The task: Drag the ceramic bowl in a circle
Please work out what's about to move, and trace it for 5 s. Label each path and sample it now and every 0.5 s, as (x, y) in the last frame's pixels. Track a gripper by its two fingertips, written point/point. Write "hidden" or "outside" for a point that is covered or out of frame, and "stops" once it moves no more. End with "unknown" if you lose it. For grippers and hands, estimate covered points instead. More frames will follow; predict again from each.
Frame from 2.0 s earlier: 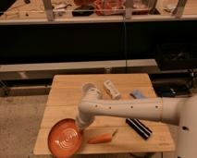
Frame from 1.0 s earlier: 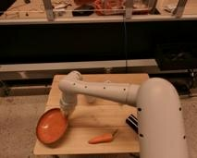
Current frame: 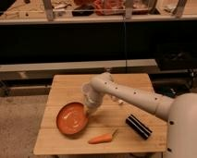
orange ceramic bowl: (72, 119) (72, 129) (64, 137) (59, 132) (55, 123) (61, 117) (74, 114) (74, 125) (66, 127) (58, 129) (55, 122)
robot's right gripper: (88, 116)/(86, 117) (89, 125)/(87, 126) (82, 132)/(80, 132) (71, 128)/(70, 129) (68, 117)/(67, 117) (77, 112)/(76, 113) (90, 114)/(88, 114) (91, 124)/(90, 124) (85, 129)/(83, 130) (74, 127)/(72, 128) (71, 116)/(70, 117)

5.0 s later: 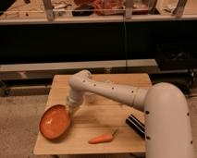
orange ceramic bowl: (55, 122) (62, 117) (75, 116) (75, 128) (66, 140) (54, 140) (55, 123) (67, 117) (74, 120) (73, 130) (65, 136)
robot's right gripper: (71, 116)/(70, 117) (78, 114)/(76, 114) (91, 116)/(90, 115) (91, 126)/(90, 126) (83, 134)/(81, 135) (70, 131)/(69, 131) (71, 117)/(70, 117) (82, 112)/(81, 112) (91, 118)/(90, 118) (91, 128)/(89, 129) (78, 132)/(77, 133)

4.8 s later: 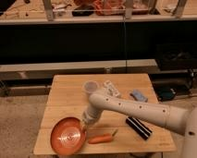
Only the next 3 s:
orange ceramic bowl: (68, 136) (59, 135) (55, 127) (60, 119) (66, 120) (70, 126) (71, 134)
robot's right gripper: (84, 131)/(83, 132) (73, 131)/(72, 131) (70, 120)/(69, 120) (75, 113)/(74, 113) (84, 115)/(83, 115) (86, 124)/(85, 124) (87, 130)/(85, 130)

